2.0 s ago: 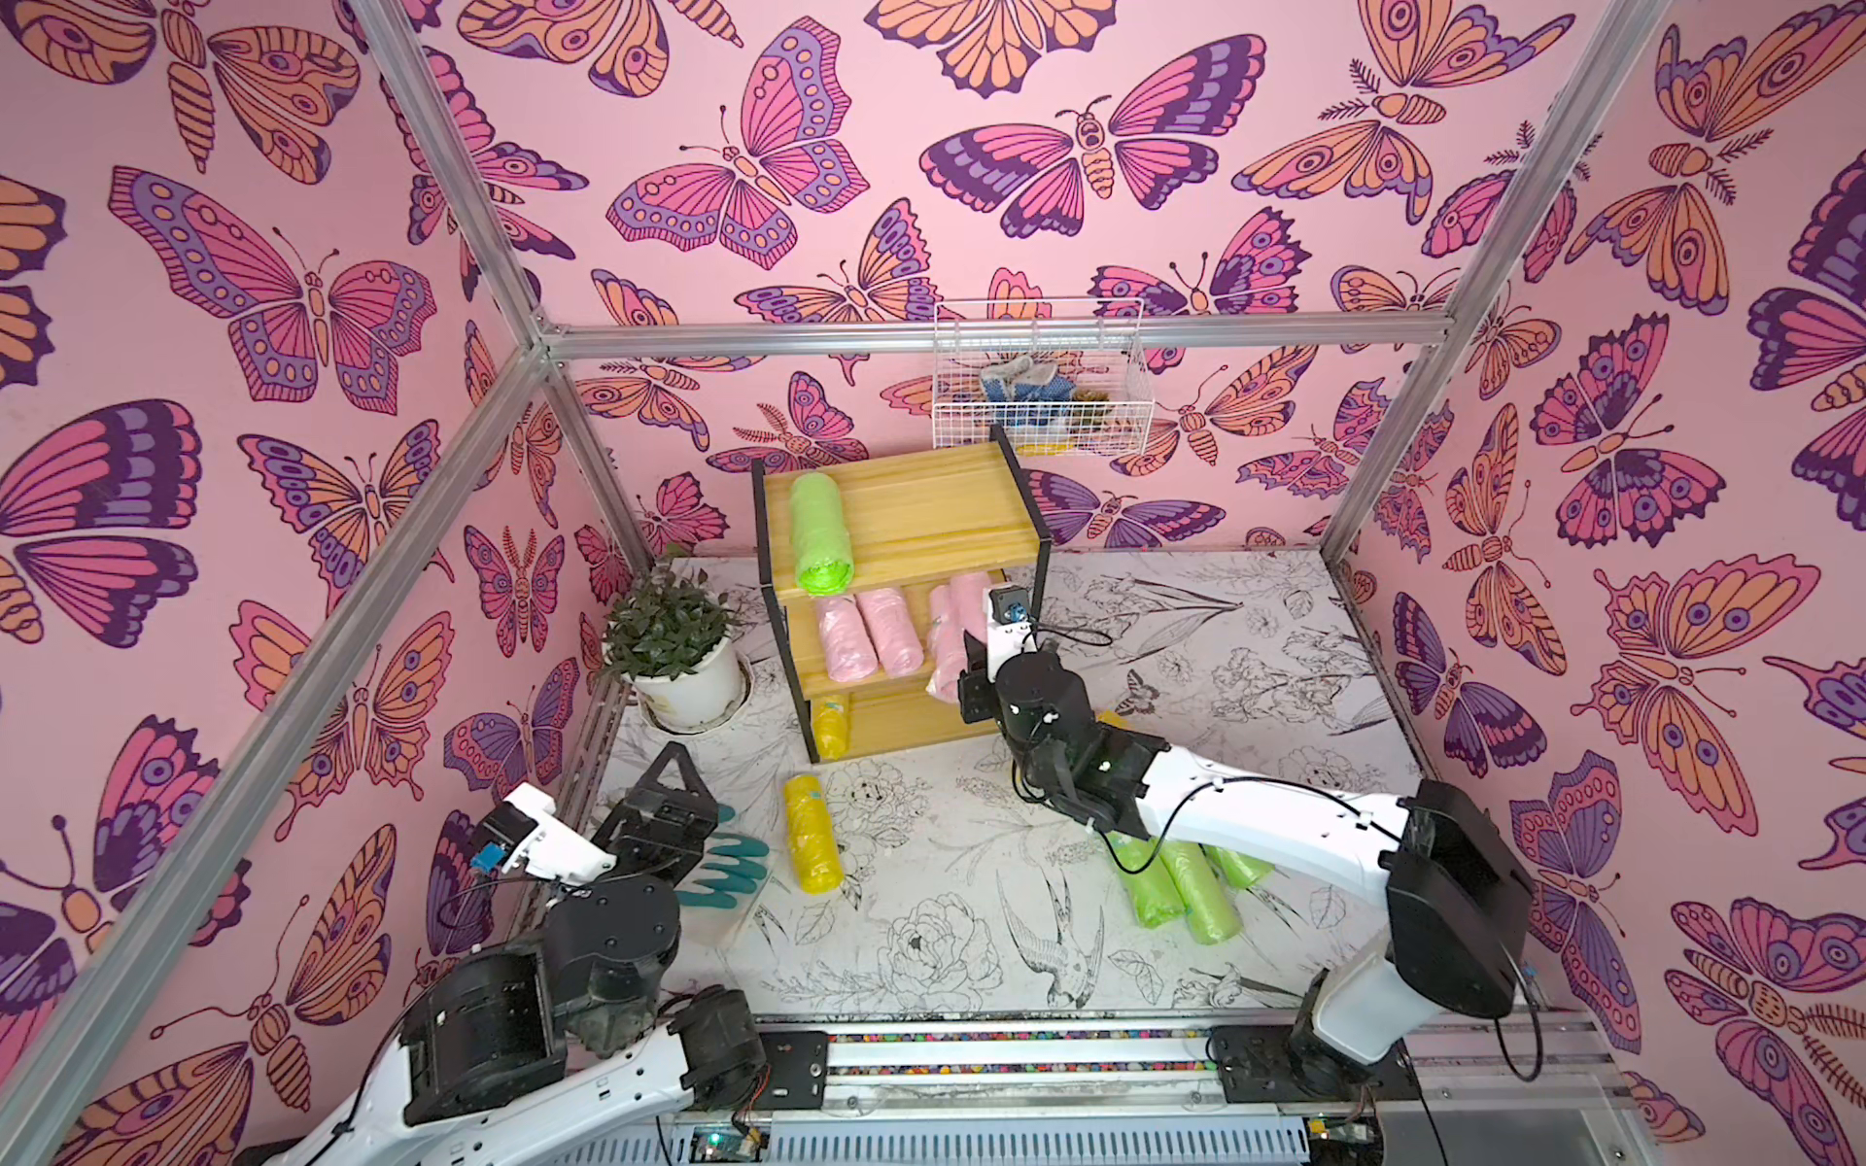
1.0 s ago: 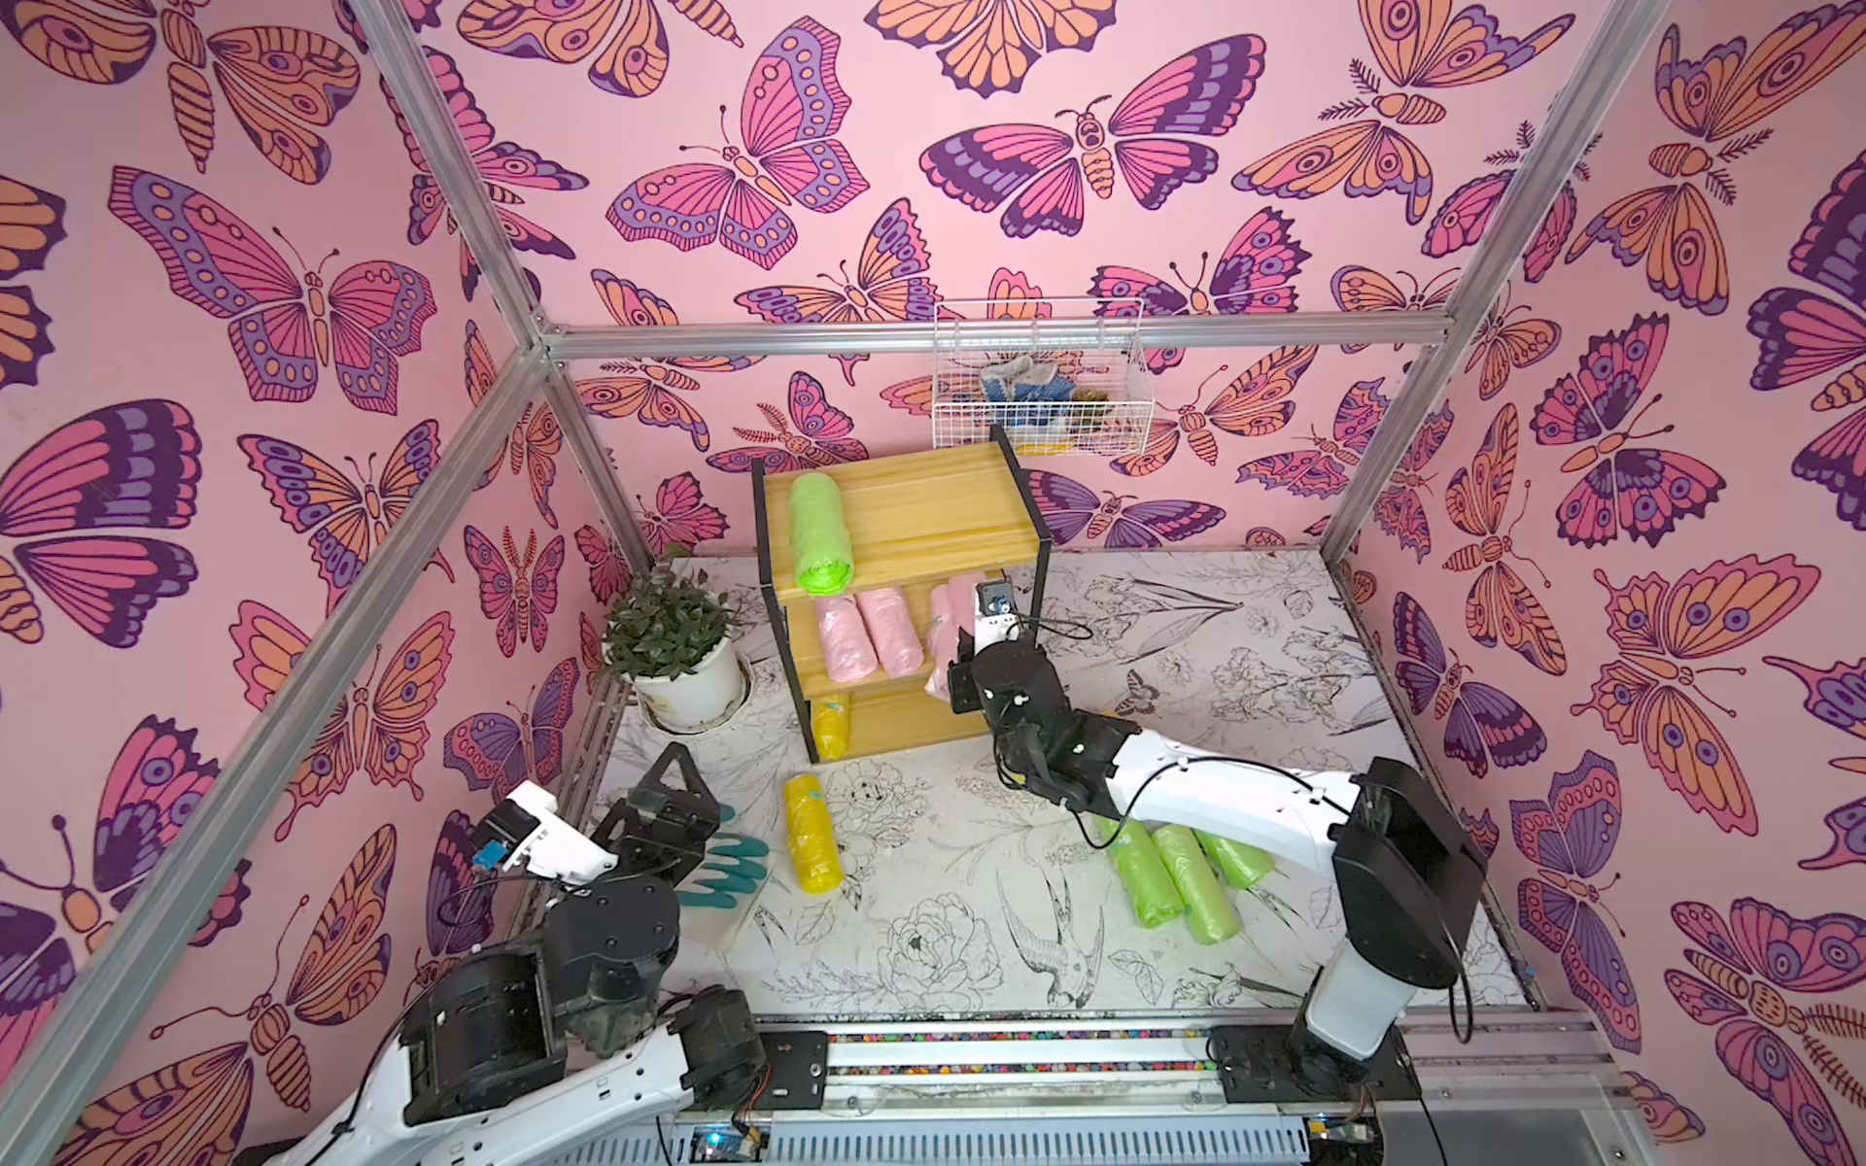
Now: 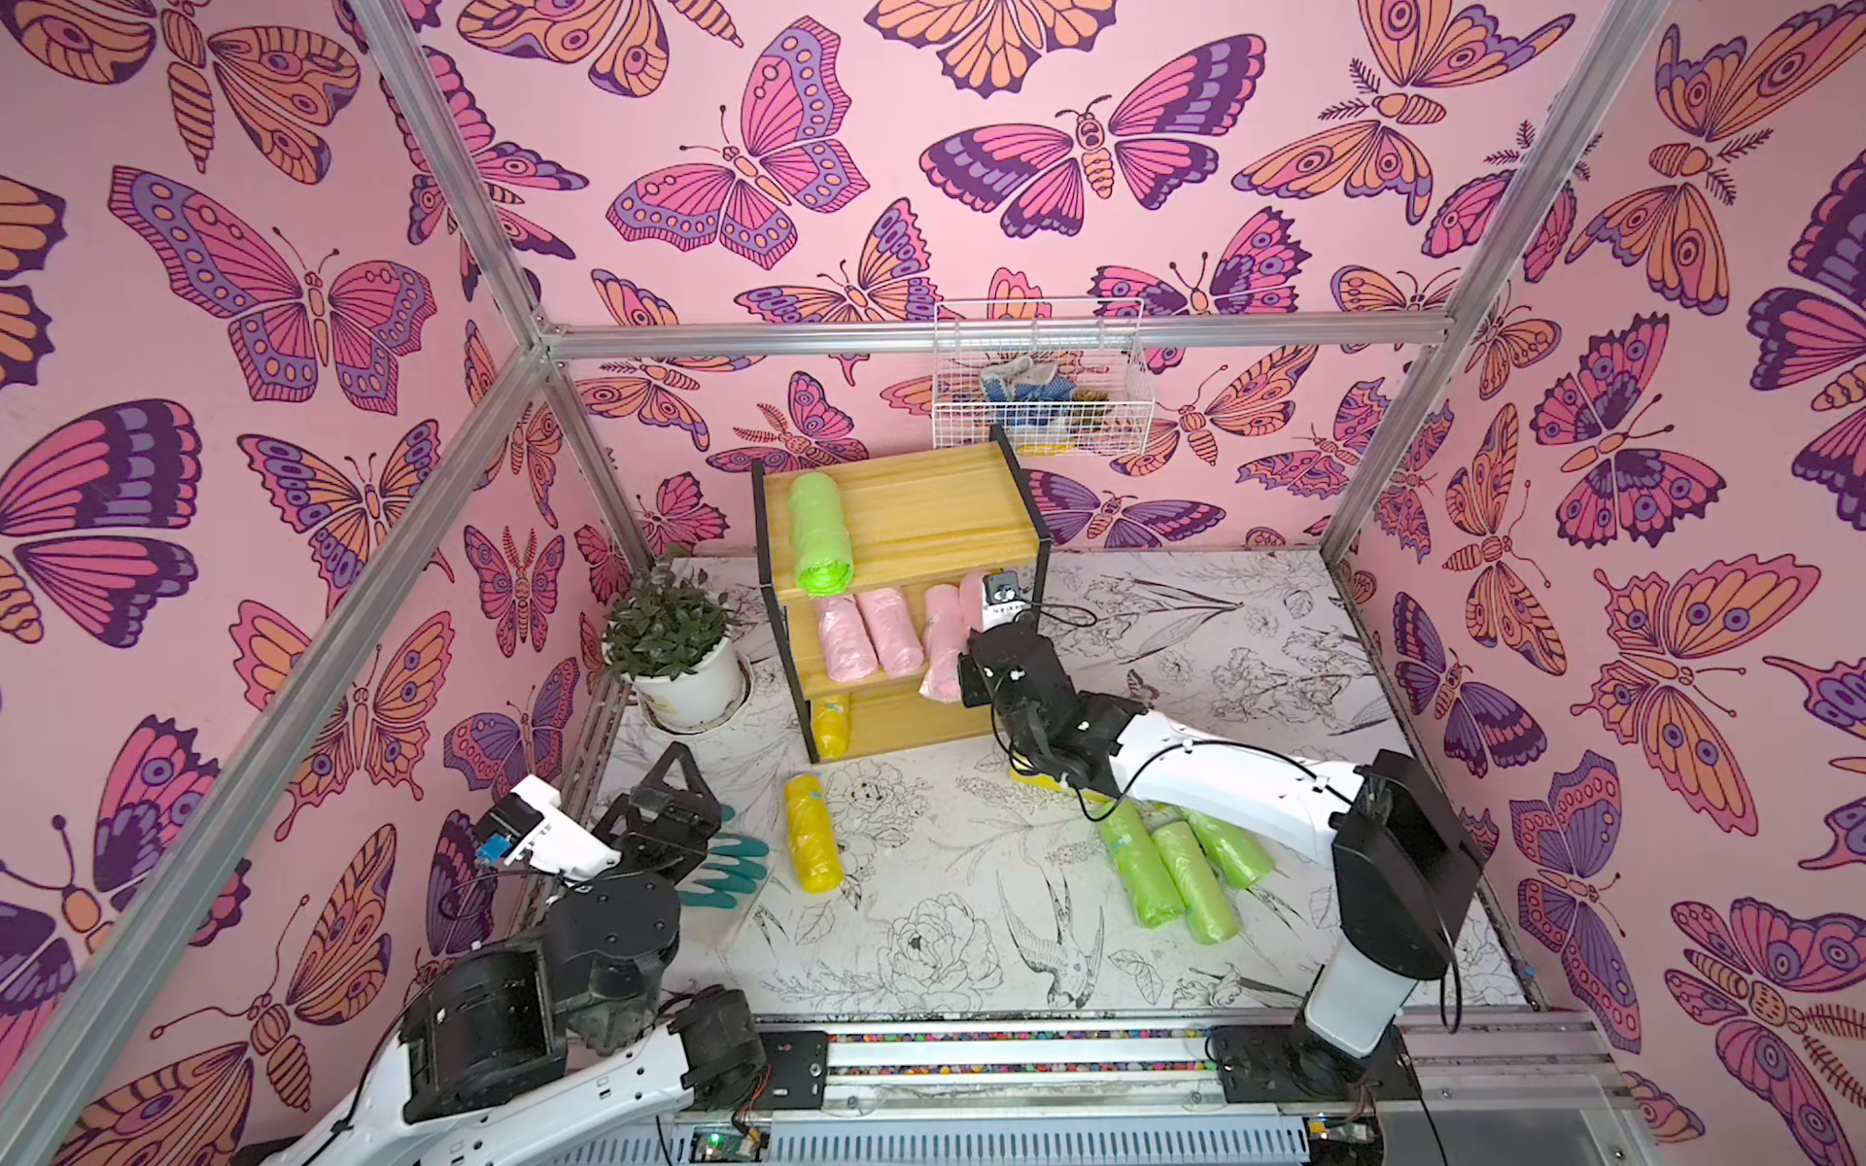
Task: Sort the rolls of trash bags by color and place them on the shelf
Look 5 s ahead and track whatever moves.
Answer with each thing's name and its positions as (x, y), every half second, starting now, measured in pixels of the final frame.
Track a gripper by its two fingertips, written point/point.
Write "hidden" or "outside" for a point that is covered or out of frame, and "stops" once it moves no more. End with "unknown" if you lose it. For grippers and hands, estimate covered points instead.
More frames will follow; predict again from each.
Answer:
robot's left gripper: (632, 797)/(683, 745) (630, 797)/(683, 746) (636, 797)/(691, 746) (667, 805)/(731, 762) (697, 809)/(769, 773) (701, 812)/(773, 778) (697, 815)/(770, 782) (691, 820)/(764, 788) (697, 827)/(774, 794) (742, 853)/(825, 819) (764, 835)/(837, 803)
robot's right gripper: (972, 633)/(994, 629) (946, 637)/(992, 627) (951, 641)/(1009, 631) (951, 640)/(1010, 633) (970, 643)/(1026, 639) (1030, 678)/(1032, 678) (1005, 719)/(1006, 719) (1008, 680)/(1009, 680) (985, 670)/(1005, 679) (1032, 725)/(1065, 738) (1048, 760)/(1088, 770)

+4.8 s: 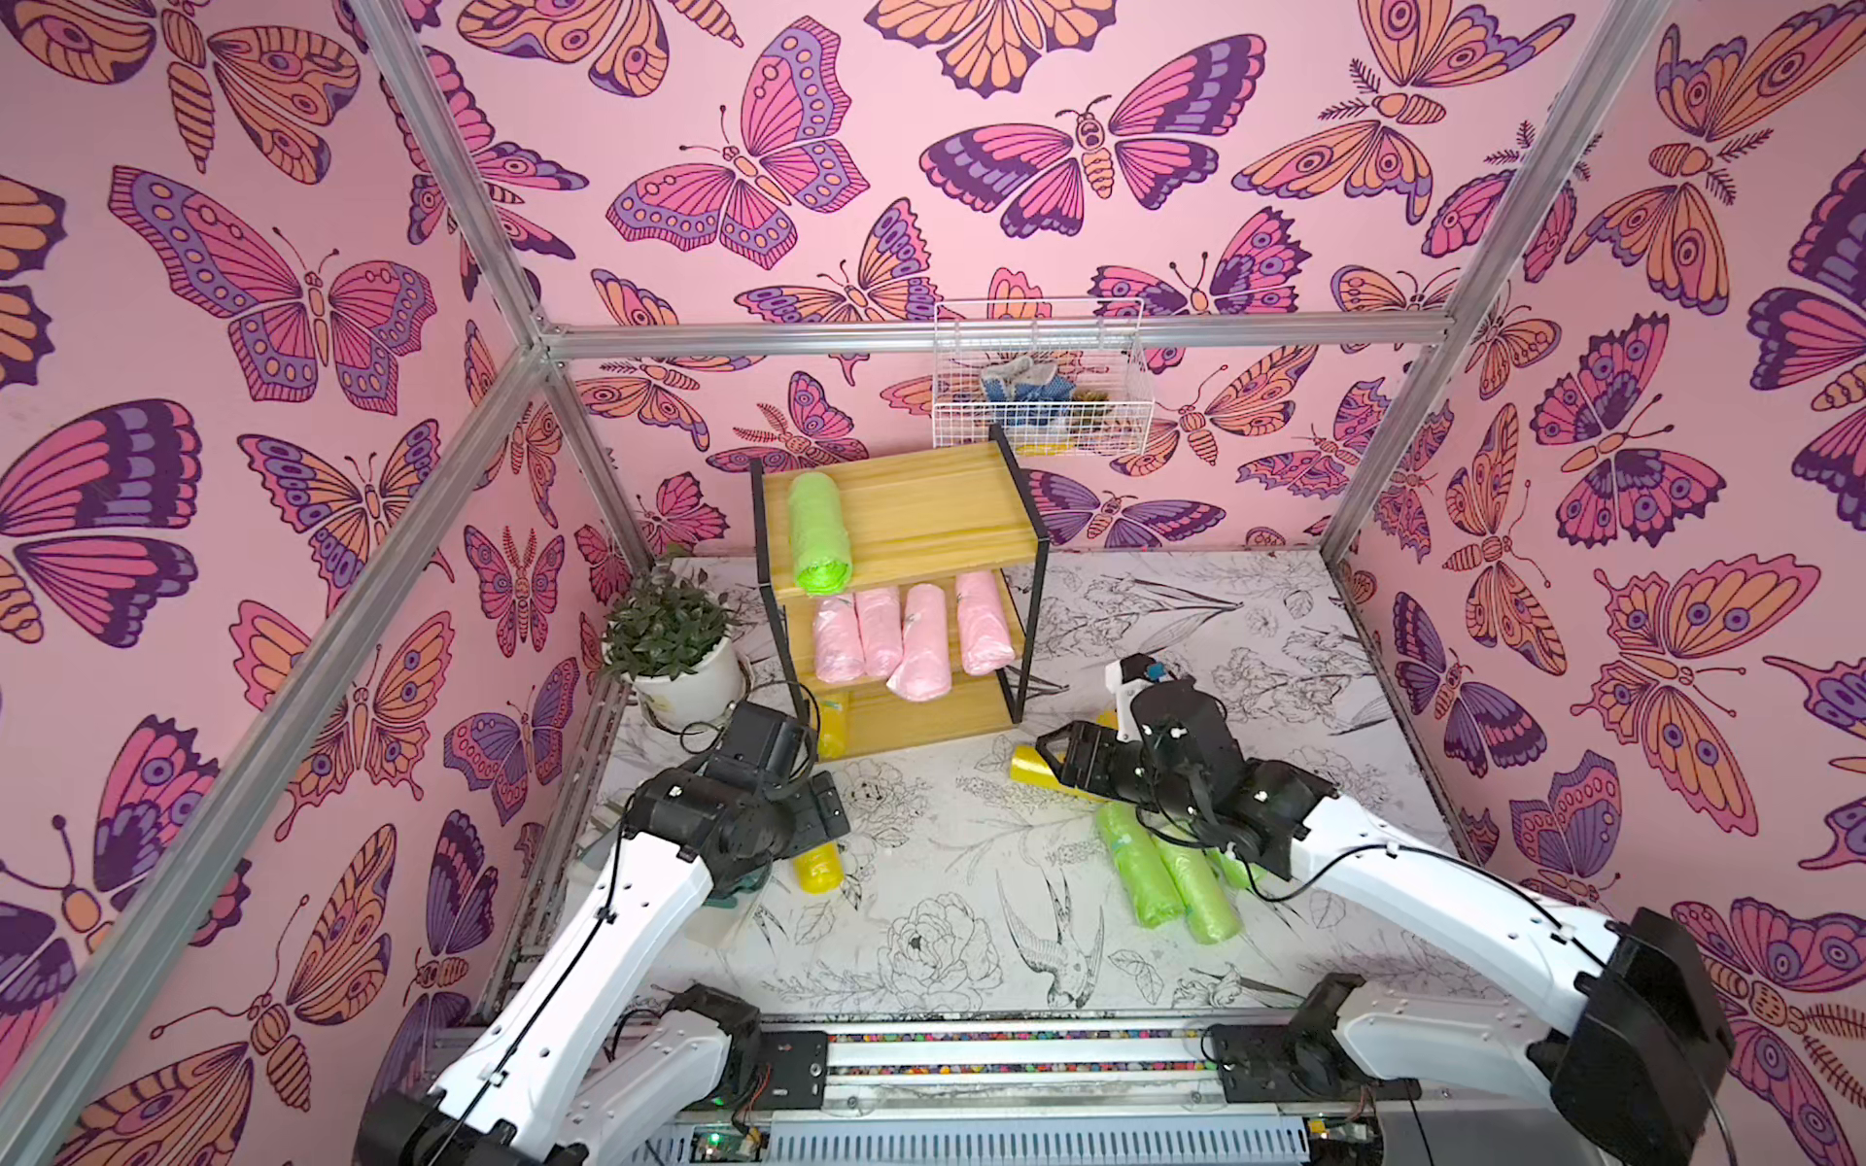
yellow trash bag roll: (811, 831) (811, 831) (812, 829) (813, 828) (833, 844) (848, 861) (854, 874) (852, 874) (851, 875) (851, 880) (901, 796)
robot's left gripper: (758, 849)/(836, 814) (772, 829)/(839, 801) (780, 817)/(833, 794) (792, 813)/(821, 797) (810, 844)/(831, 826) (825, 848)/(836, 829) (828, 855)/(837, 833) (826, 859)/(836, 836) (824, 859)/(835, 837) (822, 866)/(837, 835) (783, 860)/(815, 824)
robot's right gripper: (1039, 744)/(1078, 756) (1052, 770)/(1093, 780) (1050, 774)/(1090, 783) (1041, 786)/(1082, 793) (1032, 814)/(1080, 816) (933, 840)/(986, 846) (867, 879)/(908, 879) (840, 908)/(876, 907) (839, 913)/(871, 913) (853, 912)/(866, 910) (892, 824)/(904, 828)

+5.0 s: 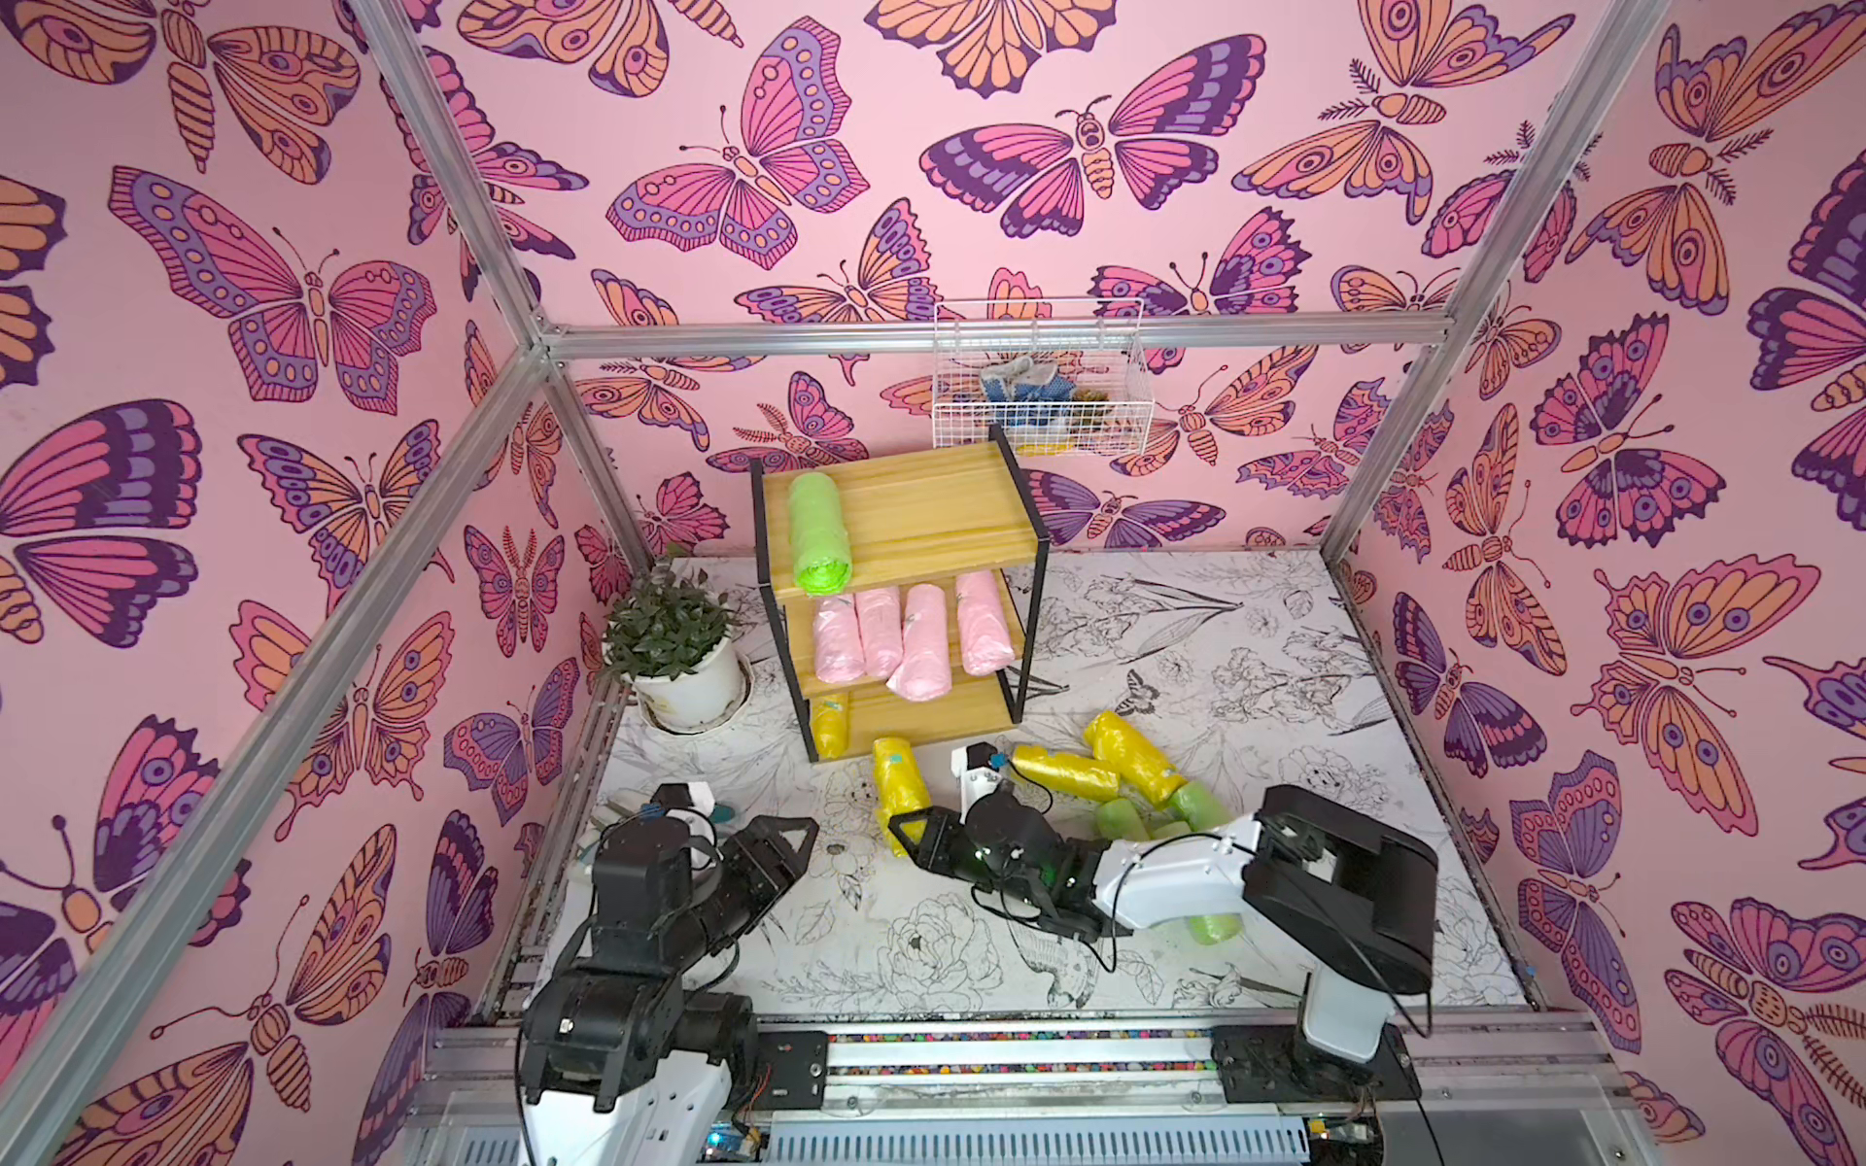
yellow trash bag roll: (901, 796) (889, 735) (880, 723) stops
robot's left gripper: (783, 860)/(815, 824) (751, 854)/(790, 825) (745, 852)/(789, 826) (743, 851)/(790, 824) (744, 852)/(791, 824) (753, 869)/(797, 835) (765, 882)/(802, 845) (774, 895)/(825, 837) (832, 892)/(901, 848) (948, 802)/(1010, 749) (1026, 794)/(1076, 745)
robot's right gripper: (892, 824)/(904, 828) (874, 749)/(883, 757) (869, 708)/(876, 717) (857, 710)/(874, 730) (863, 716)/(887, 742) (908, 765)/(944, 782) (1009, 777)/(1074, 753) (1064, 785)/(1132, 762) (1081, 779)/(1142, 767) (1114, 784)/(1173, 777) (1140, 800)/(1196, 795)

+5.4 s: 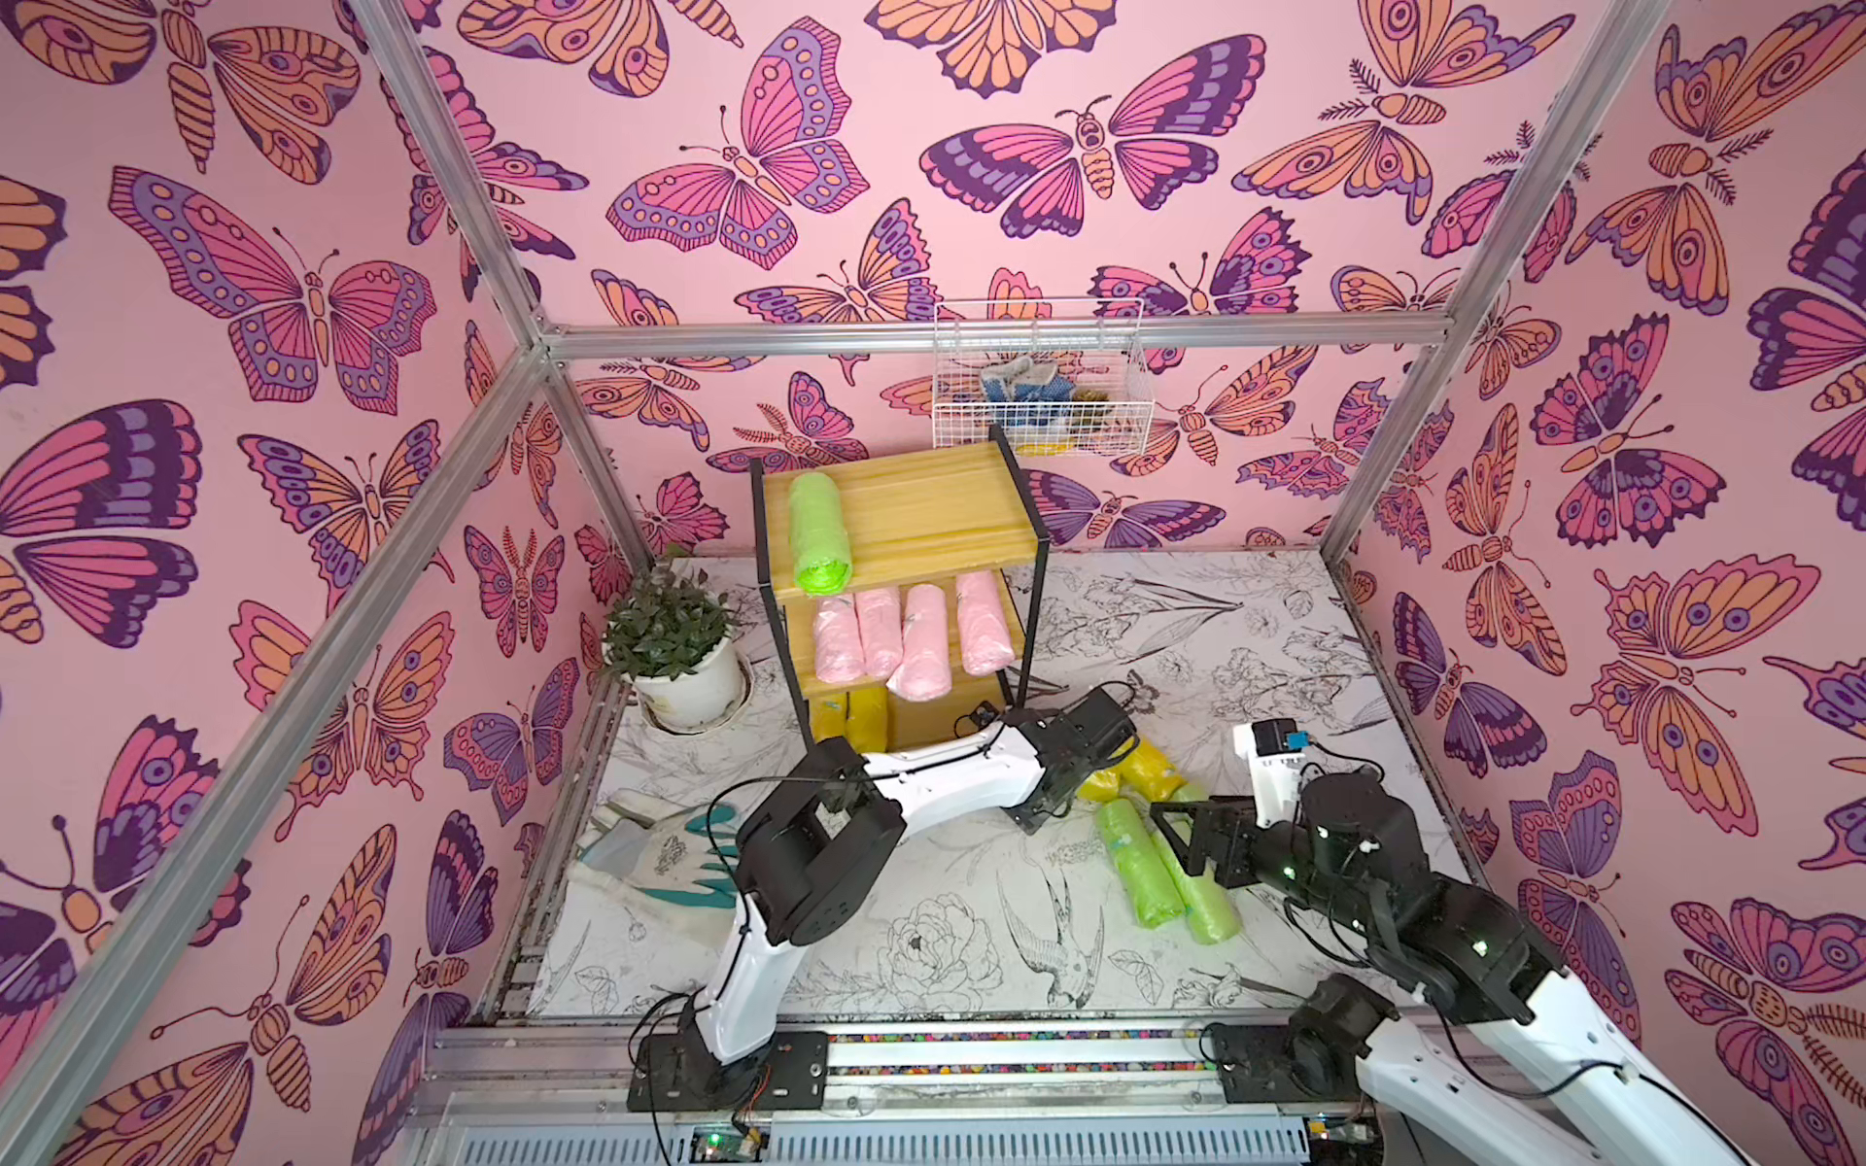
yellow trash bag roll: (1067, 772) (1064, 770) (1054, 788) (1016, 827) (994, 838) (988, 829) (983, 822) (983, 822) (988, 822) (951, 775) (923, 740)
robot's left gripper: (1030, 805)/(1073, 760) (1032, 796)/(1069, 754) (1035, 794)/(1058, 772) (994, 839)/(1018, 825) (991, 825)/(1012, 811) (986, 824)/(1003, 810) (983, 817)/(997, 803) (981, 819)/(996, 804) (929, 849)/(975, 807) (768, 855)/(812, 820) (740, 872)/(796, 839)
robot's right gripper: (1152, 808)/(1206, 803) (1176, 813)/(1225, 808) (1164, 824)/(1212, 821) (1150, 843)/(1201, 845) (1057, 885)/(1099, 876) (985, 878)/(1022, 874) (983, 865)/(1007, 864) (983, 863)/(999, 862) (991, 858)/(1002, 856) (950, 817)/(963, 816) (912, 762)/(923, 763)

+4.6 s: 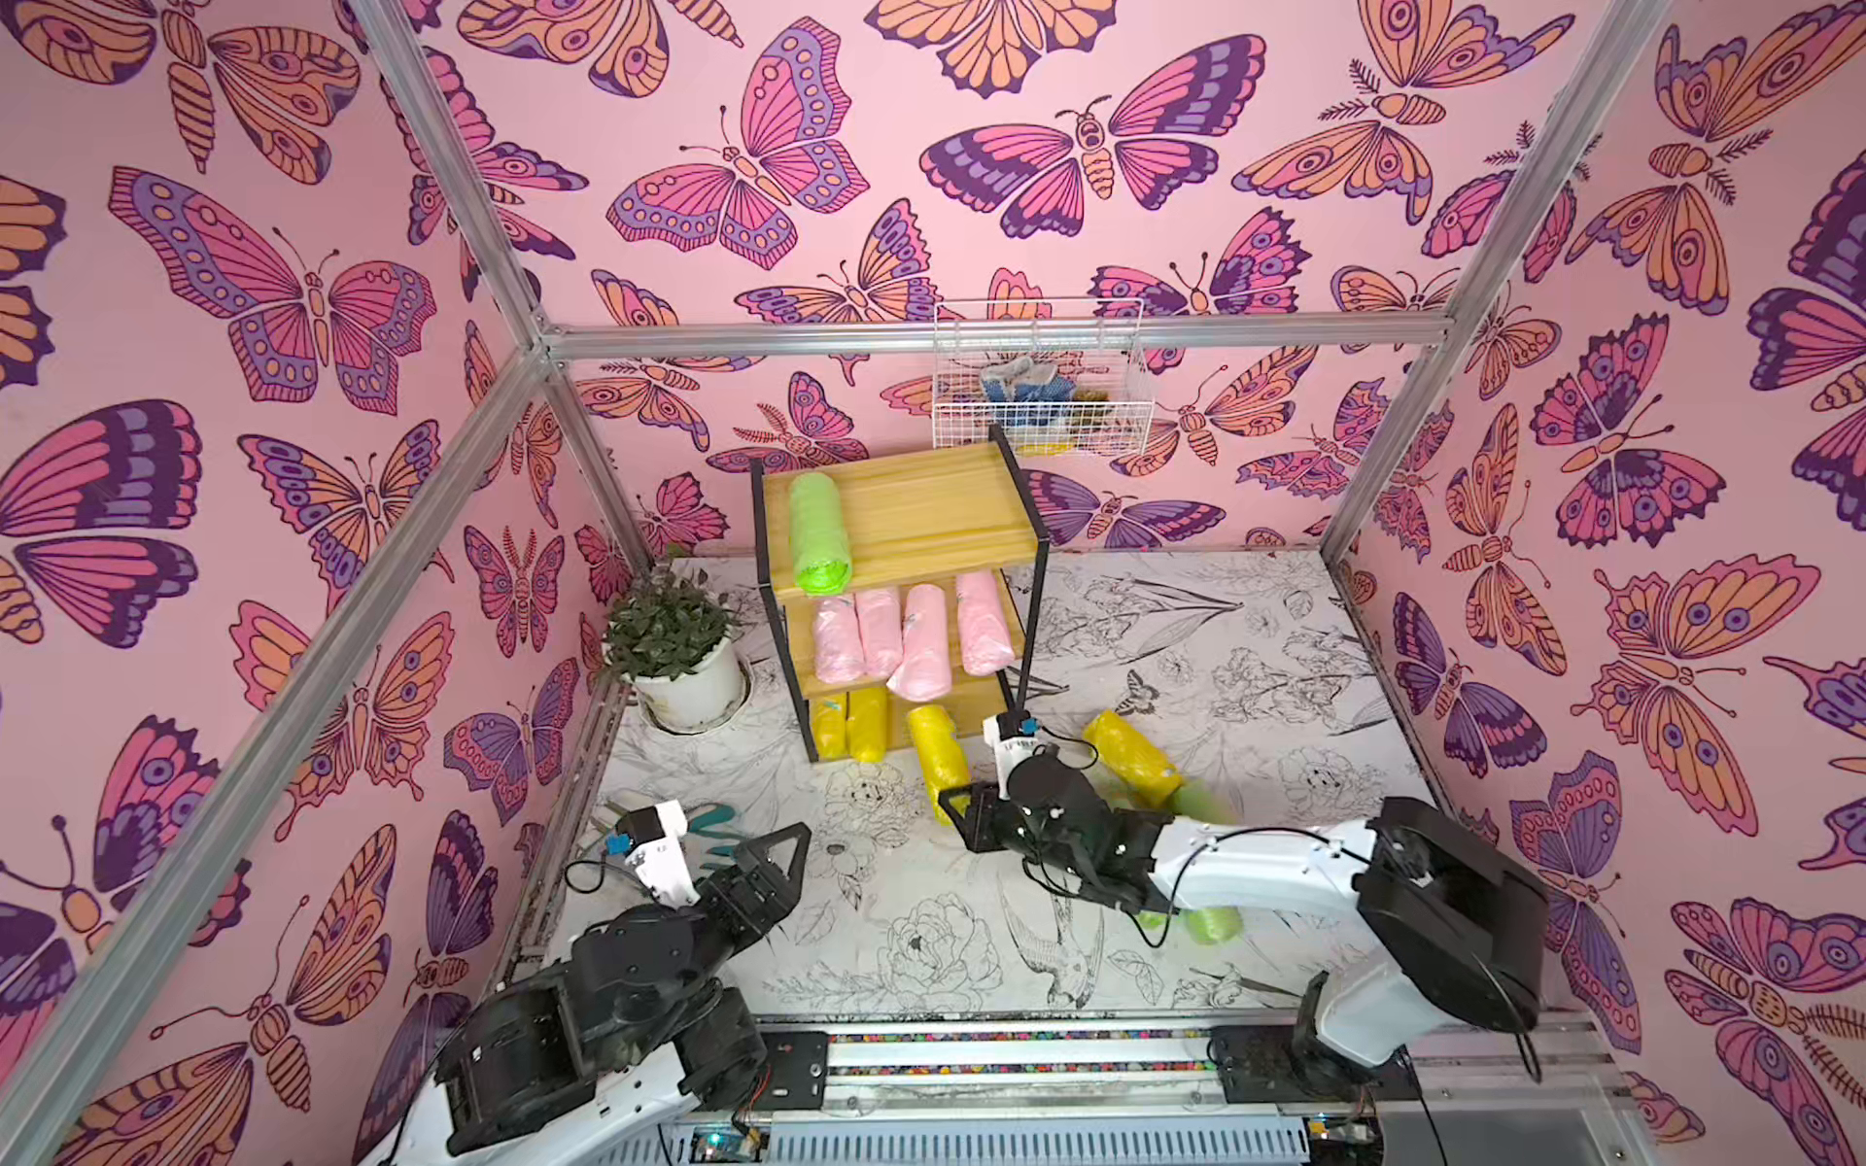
yellow trash bag roll: (942, 764) (918, 735) (907, 717) stops
robot's left gripper: (759, 863)/(807, 828) (735, 873)/(792, 840) (717, 880)/(777, 846) (712, 883)/(774, 849) (716, 878)/(785, 847) (756, 864)/(836, 842) (816, 849)/(894, 833) (830, 849)/(907, 835) stops
robot's right gripper: (941, 798)/(954, 797) (912, 761)/(923, 763) (898, 736)/(908, 739) (890, 720)/(910, 727) (904, 736)/(933, 747) (980, 759)/(1022, 757) (1111, 756)/(1177, 757) (1133, 780)/(1196, 776) (1120, 796)/(1175, 789) (1129, 785)/(1176, 780) (1127, 780)/(1170, 777)

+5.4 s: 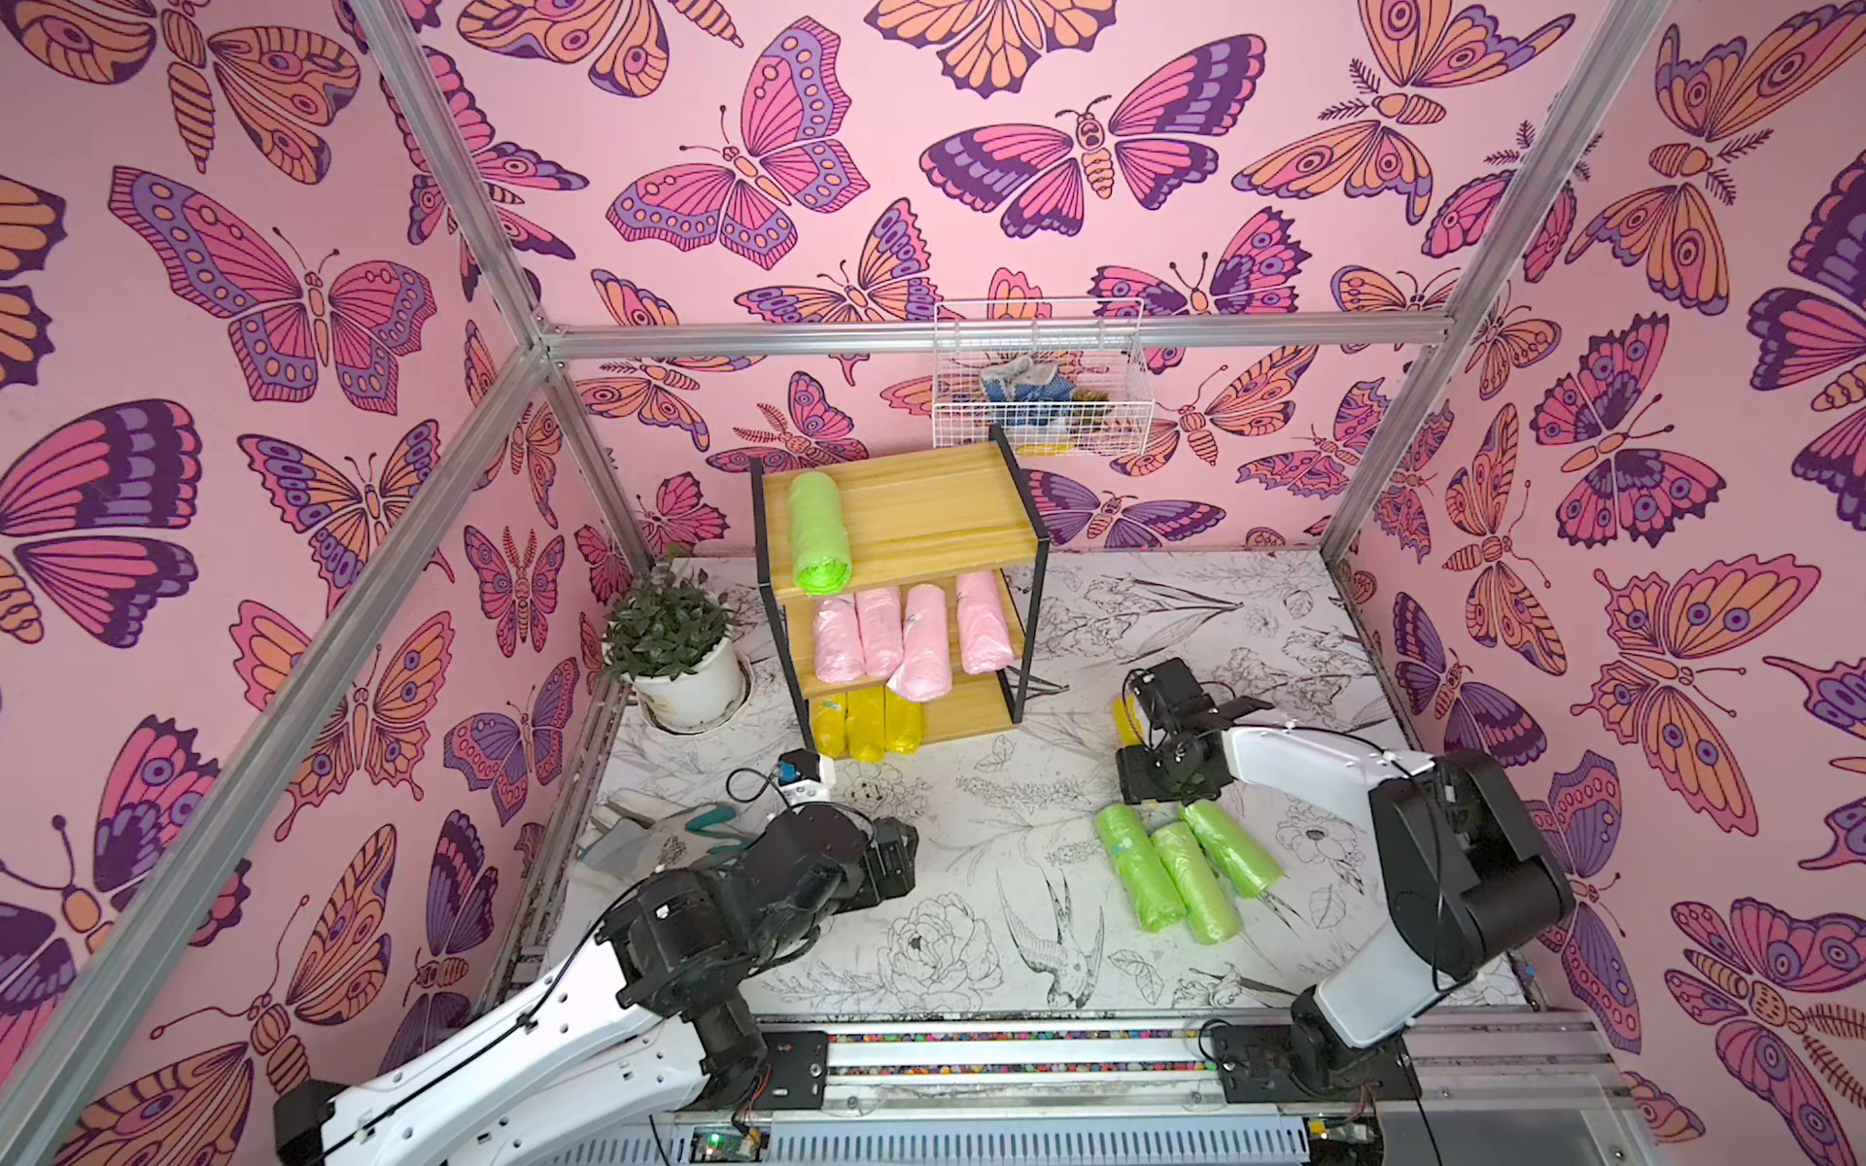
yellow trash bag roll: (1140, 746) (1149, 737) (1081, 747) (977, 746) (945, 726) (944, 723) (943, 720) (942, 717) (945, 715) stops
robot's left gripper: (839, 851)/(915, 834) (838, 853)/(913, 835) (824, 846)/(895, 827) (785, 854)/(851, 833) (763, 862)/(831, 840) stops
robot's right gripper: (1122, 789)/(1167, 786) (1143, 782)/(1166, 782) (1078, 794)/(1099, 794) (958, 796)/(977, 795) (921, 766)/(939, 767) (922, 753)/(940, 755) (922, 753)/(949, 755) (937, 746)/(975, 752) (939, 748)/(966, 752) (934, 770)/(956, 773) (933, 739)/(953, 744)

